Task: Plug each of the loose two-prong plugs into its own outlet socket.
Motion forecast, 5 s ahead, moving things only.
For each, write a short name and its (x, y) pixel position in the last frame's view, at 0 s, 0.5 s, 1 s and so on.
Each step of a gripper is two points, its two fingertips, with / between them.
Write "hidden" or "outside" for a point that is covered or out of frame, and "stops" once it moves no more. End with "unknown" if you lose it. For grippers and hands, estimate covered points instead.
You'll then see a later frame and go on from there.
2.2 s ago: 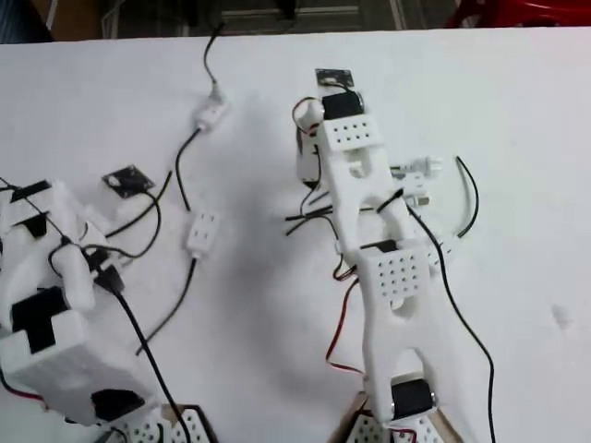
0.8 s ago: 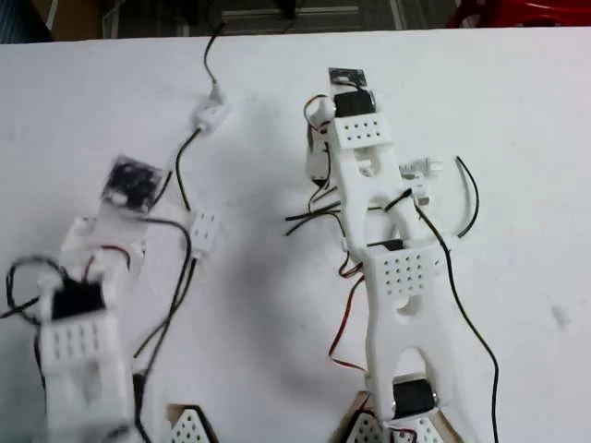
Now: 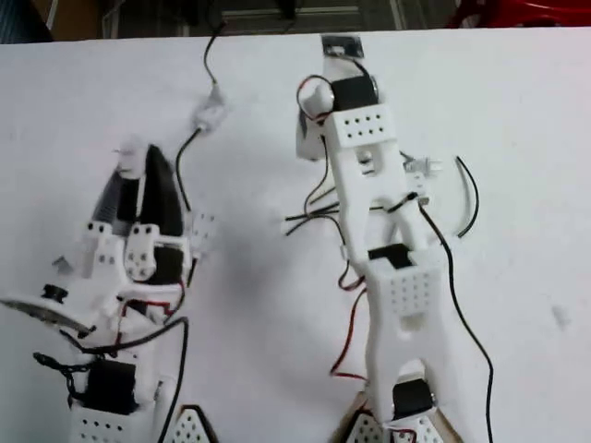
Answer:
white two-prong plug with black cord: (132, 159) (203, 175) hidden hidden (232, 168) hidden (243, 170) hidden (235, 180) (224, 167) hidden
left gripper: (123, 157)/(152, 146) (194, 174)/(227, 166) (201, 179)/(231, 175) (208, 179)/(238, 175) (216, 178)/(244, 174) (221, 183)/(249, 181) (226, 175)/(251, 174) (221, 177)/(247, 175) (224, 179)/(248, 183) (211, 172)/(232, 174) (194, 193)/(214, 195)
right gripper: (332, 155)/(346, 152) (300, 125)/(317, 118) (189, 195)/(175, 185) (201, 201)/(193, 186) (213, 207)/(211, 187) (215, 180)/(225, 159) (248, 145)/(266, 121) (227, 173)/(227, 144) (258, 155)/(268, 129) (325, 149)/(345, 125) (383, 203)/(412, 186)

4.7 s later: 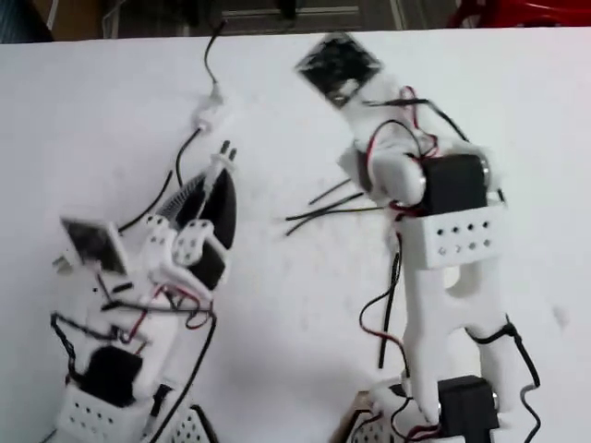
white two-prong plug with black cord: (222, 164) hidden hidden hidden hidden hidden hidden hidden hidden hidden (180, 224)
left gripper: (209, 170)/(229, 171) (185, 208)/(203, 210) (185, 220)/(202, 221) (185, 221)/(201, 224) (187, 221)/(204, 224) (187, 220)/(204, 222) (188, 221)/(205, 224) (190, 221)/(207, 224) (190, 221)/(206, 224) (187, 219)/(203, 224) (184, 219)/(200, 224)
right gripper: (360, 155)/(384, 134) (399, 235)/(430, 221) (392, 277)/(429, 263) (389, 284)/(426, 268) (389, 284)/(426, 268) (389, 284)/(426, 268) (389, 285)/(426, 268) (389, 285)/(426, 269) (389, 285)/(426, 269) (388, 287)/(425, 270) (387, 290)/(424, 274)

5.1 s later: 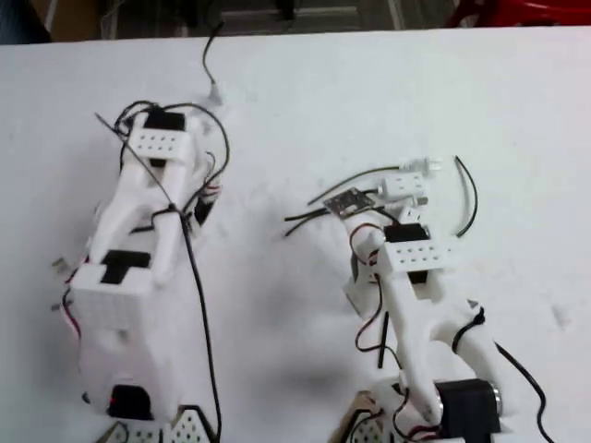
white two-prong plug with black cord: (180, 224) (165, 221) (168, 224) (187, 250) (198, 247) (216, 179) (241, 125) (246, 128) stops
white outlet socket with black cord: (188, 240) (178, 241) (171, 246) (157, 250) (151, 236) (180, 172) (201, 131) (206, 123) stops
left gripper: (184, 219)/(199, 224) (183, 204)/(218, 208) (164, 212)/(189, 220) (170, 235)/(188, 250) (168, 231)/(182, 246) (183, 164)/(195, 179) (200, 117)/(210, 130) (208, 119)/(218, 133) (194, 114)/(226, 124) (128, 134)/(169, 144) (51, 162)/(95, 173)

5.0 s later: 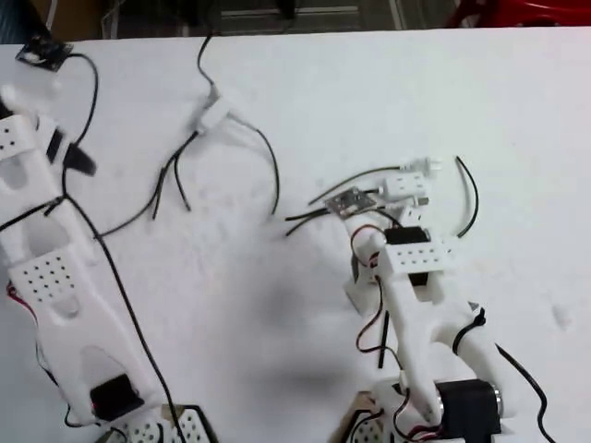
white two-prong plug with black cord: (86, 241) (86, 241) (86, 241) (86, 241) (86, 241) (86, 241) (86, 241) (86, 241) (84, 239) (77, 231) (70, 205)
white outlet socket with black cord: (446, 245) (446, 245) (446, 245) hidden hidden (242, 249) hidden (227, 271) stops
left gripper: (51, 162)/(95, 173) (35, 170)/(80, 181) (50, 183)/(94, 195) (27, 197)/(70, 207) (13, 205)/(55, 215) outside outside (32, 228)/(63, 247) (58, 234)/(76, 255) (61, 229)/(71, 245) (54, 204)/(65, 219)
right gripper: (387, 292)/(424, 276) (436, 251)/(471, 257) (428, 242)/(458, 254) (420, 222)/(448, 231) (342, 223)/(368, 229) (225, 250)/(250, 257) (214, 254)/(244, 261) (233, 217)/(273, 211) (280, 205)/(325, 198) (282, 205)/(327, 198) (314, 196)/(356, 192)

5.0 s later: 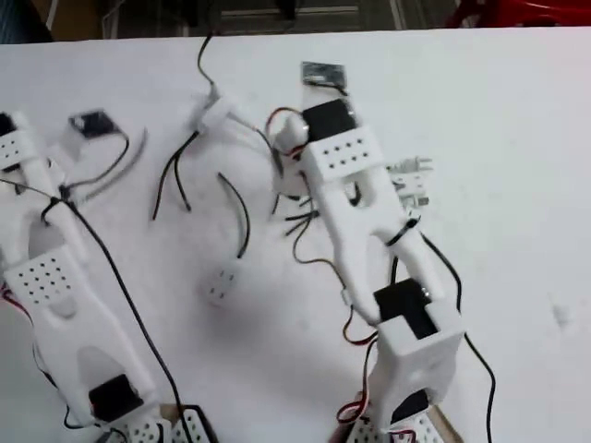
white two-prong plug with black cord: (70, 205) hidden hidden (212, 48) (259, 54) (225, 97) (199, 123) (193, 130) (187, 135) (192, 133) (204, 125)
left gripper: (54, 204)/(65, 219) (78, 102)/(93, 109) (143, 44)/(161, 54) (204, 35)/(198, 23) (262, 43)/(265, 35) (232, 89)/(241, 79) (212, 120)/(223, 110) (210, 128)/(216, 118) (206, 132)/(204, 121) (206, 134)/(200, 124) (209, 135)/(202, 127)
right gripper: (314, 196)/(356, 192) (345, 190)/(388, 186) (374, 194)/(416, 192) (391, 171)/(433, 170) (410, 155)/(452, 151) (420, 151)/(462, 148) (377, 163)/(419, 152) (318, 170)/(359, 151) (270, 169)/(310, 145) (251, 156)/(291, 133) (250, 136)/(291, 116)

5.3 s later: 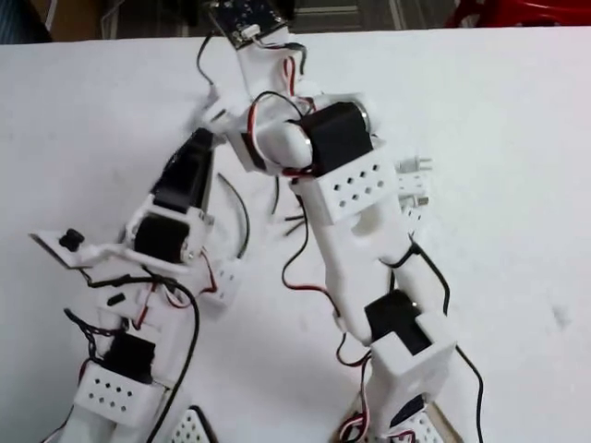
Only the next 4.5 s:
white two-prong plug with black cord: (211, 120) (216, 124) (230, 131) hidden hidden hidden hidden (234, 256) (237, 271) (235, 275)
left gripper: (211, 135)/(203, 128) (220, 138)/(214, 133) (235, 145)/(229, 140) (233, 166)/(230, 161) (208, 191)/(210, 186) (182, 216)/(190, 212) (197, 240)/(202, 250) (212, 273)/(206, 291) (215, 286)/(209, 305) (212, 290)/(206, 310)
right gripper: (249, 125)/(291, 106) (253, 123)/(295, 104) (323, 123)/(365, 111) (418, 146)/(458, 144) (459, 183)/(498, 188) (501, 219)/(539, 231) (522, 236)/(559, 249) (522, 240)/(559, 254) (517, 239)/(554, 253) (513, 238)/(550, 252)

